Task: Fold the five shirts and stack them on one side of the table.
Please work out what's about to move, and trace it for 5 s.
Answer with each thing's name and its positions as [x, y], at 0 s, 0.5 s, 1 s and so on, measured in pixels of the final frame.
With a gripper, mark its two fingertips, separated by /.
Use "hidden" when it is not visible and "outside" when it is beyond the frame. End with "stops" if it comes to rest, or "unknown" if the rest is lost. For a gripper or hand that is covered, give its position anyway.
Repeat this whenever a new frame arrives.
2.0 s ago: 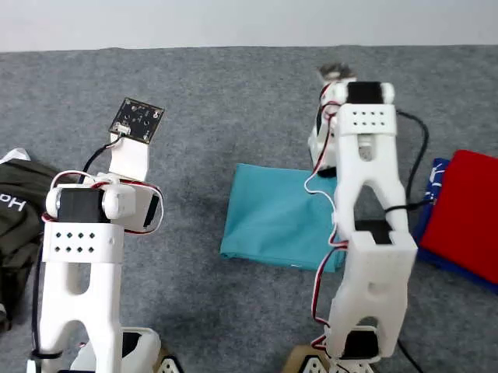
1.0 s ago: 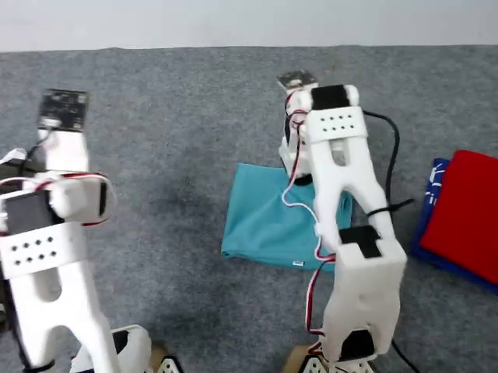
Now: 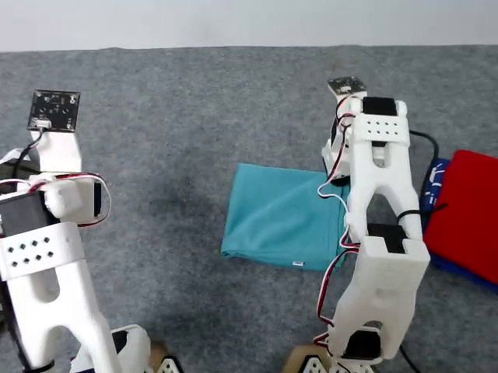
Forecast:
left gripper: [85, 209]/[94, 209] [85, 209]/[94, 209] [85, 209]/[94, 209] [85, 209]/[94, 209] [85, 209]/[94, 209] [76, 210]/[86, 210] [62, 212]/[72, 212] [57, 213]/[66, 212] stops
right gripper: [343, 194]/[350, 193] [340, 195]/[347, 194] [330, 197]/[337, 195] [332, 237]/[339, 236] [324, 233]/[331, 231] [294, 234]/[300, 231] [255, 253]/[261, 250] [260, 240]/[266, 237] [306, 215]/[312, 213] [336, 200]/[343, 198] [327, 184]/[334, 182]

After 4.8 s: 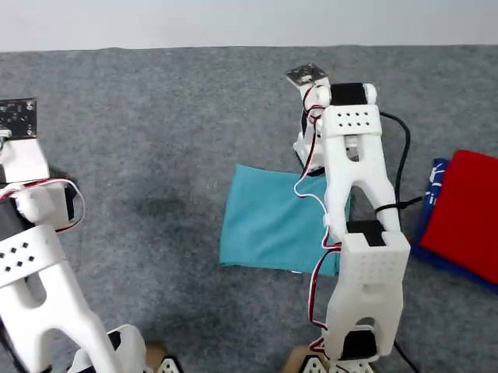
right gripper: [322, 184]/[329, 182] [333, 183]/[340, 181] [345, 182]/[352, 180] [350, 204]/[357, 203] [356, 200]/[363, 200] [343, 203]/[350, 202] [356, 214]/[363, 214] [346, 186]/[353, 185] [355, 204]/[362, 203] [357, 187]/[365, 187] [341, 190]/[363, 191]

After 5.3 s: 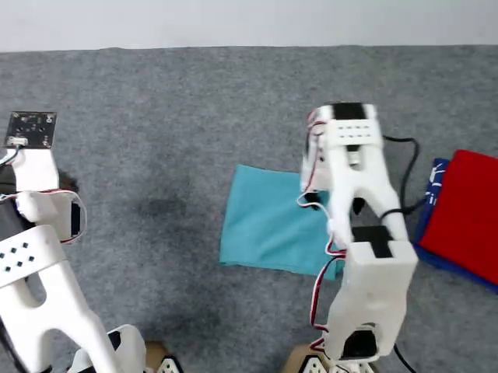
folded teal shirt: [286, 221] [286, 221] [287, 220] [294, 203] [299, 177] [297, 174] [296, 172] [296, 171] [296, 170] [330, 167] [365, 164]
right gripper: [314, 208]/[357, 213] [301, 206]/[342, 212] [305, 208]/[336, 213] [314, 188]/[331, 188] [319, 155]/[331, 154] [313, 143]/[339, 147] [306, 146]/[337, 154] [297, 158]/[327, 168] [288, 170]/[317, 183] [331, 163]/[353, 173] [373, 156]/[389, 163]

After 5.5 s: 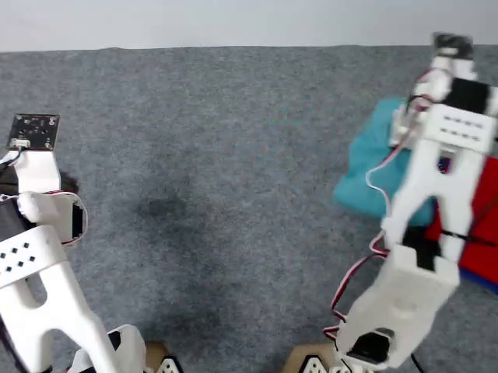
folded teal shirt: [400, 162] [446, 183] [463, 206] [473, 212] [477, 218] stops
right gripper: [416, 149]/[424, 153] [466, 172]/[473, 176] [481, 194]/[488, 199] outside outside outside [475, 190]/[495, 204] [459, 176]/[477, 186] [441, 171]/[458, 179] [418, 203]/[432, 209] [395, 235]/[406, 239]

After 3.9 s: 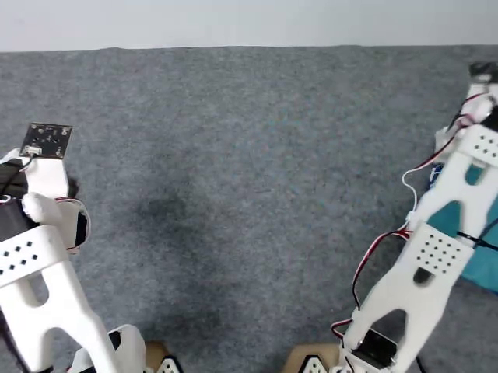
dark olive printed shirt: [20, 229] [20, 229] [20, 229] [20, 229] [17, 228] [35, 193] [104, 160] [195, 199] [191, 200] stops
left gripper: [67, 235]/[76, 236] outside outside outside outside outside [77, 98]/[89, 102] [140, 159]/[167, 162] [90, 155]/[117, 154] [50, 162]/[74, 158] [24, 185]/[43, 180]
right gripper: [446, 165]/[463, 173] [423, 197]/[437, 203] [400, 228]/[412, 233] [377, 260]/[386, 263] [377, 260]/[386, 263] [377, 260]/[386, 263] [376, 258]/[387, 261] [376, 253]/[391, 256] [310, 231]/[330, 225] [263, 215]/[283, 205] [243, 208]/[255, 202]

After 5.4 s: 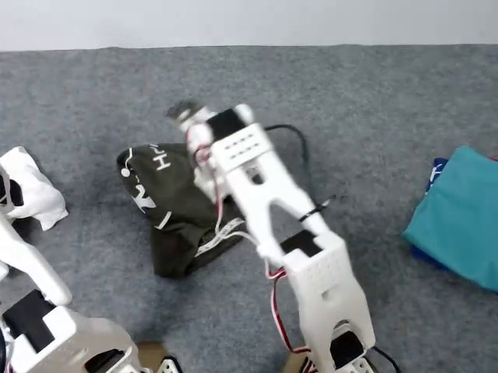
dark olive printed shirt: [189, 200] [209, 189] [218, 188] [218, 187] [218, 182] [229, 181] [236, 184] [235, 186] [235, 186] [237, 166] [245, 154]
left gripper: [3, 204]/[17, 197] [62, 182]/[77, 183] [181, 184]/[202, 197] [219, 224]/[237, 238] [187, 204]/[197, 211] [105, 199]/[117, 203] [104, 208]/[122, 216] [171, 222]/[191, 234] [208, 243]/[215, 248] [175, 196]/[181, 200] [128, 205]/[134, 210]
right gripper: [226, 202]/[233, 199] [293, 131]/[298, 129] [337, 134]/[342, 134] [337, 134]/[342, 133] [339, 133]/[344, 133] [354, 121]/[359, 120] [353, 118]/[358, 117] [340, 124]/[345, 124] [340, 124]/[345, 124] [344, 110]/[349, 110] [383, 73]/[389, 74]

